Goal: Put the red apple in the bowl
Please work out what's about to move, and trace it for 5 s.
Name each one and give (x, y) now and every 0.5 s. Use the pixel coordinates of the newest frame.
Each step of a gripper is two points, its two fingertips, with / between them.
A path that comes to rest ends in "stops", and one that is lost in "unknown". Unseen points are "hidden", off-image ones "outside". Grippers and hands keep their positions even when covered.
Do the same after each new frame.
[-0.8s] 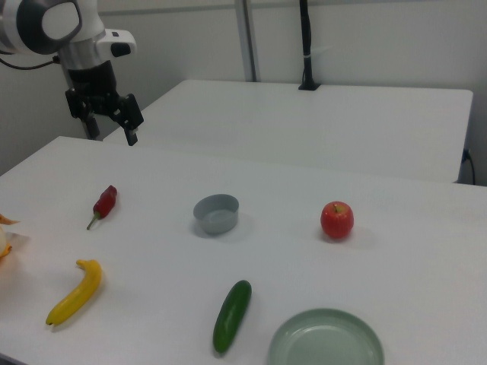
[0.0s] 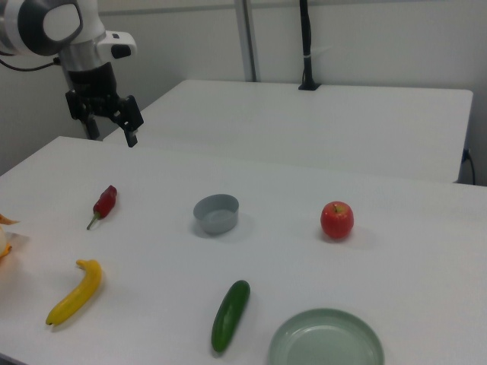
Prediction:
red apple: (337, 221) (337, 221) (337, 221) (337, 221) (337, 221) (337, 221) (337, 221) (337, 221) (337, 221) (329, 209) (308, 180)
gripper: (131, 145)/(97, 139) (131, 154)/(96, 148) (152, 151)/(120, 146) (220, 143)/(185, 139) (302, 152)/(264, 153) (334, 180)/(298, 181) (344, 200)/(308, 202) (352, 213)/(318, 216) (351, 221)/(324, 224) (351, 218)/(325, 222) (344, 183)/(316, 189)

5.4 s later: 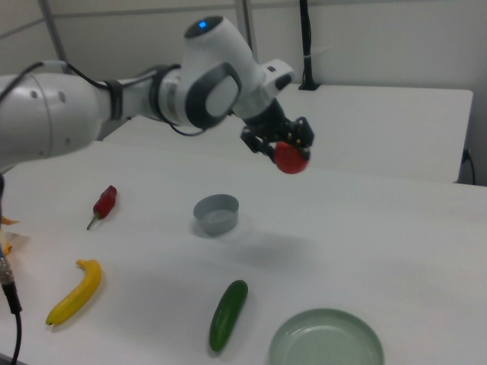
red apple: (291, 155) (234, 158) (199, 167) (197, 184) (204, 193) (212, 203) (215, 209) stops
gripper: (307, 157)/(278, 161) (239, 155)/(211, 157) (207, 172)/(181, 171) (210, 191)/(186, 191) (221, 198)/(198, 198) (226, 204)/(202, 205) (229, 203)/(199, 204) (227, 189)/(198, 189) (196, 152)/(165, 149) (141, 141)/(114, 128) (115, 144)/(87, 133)

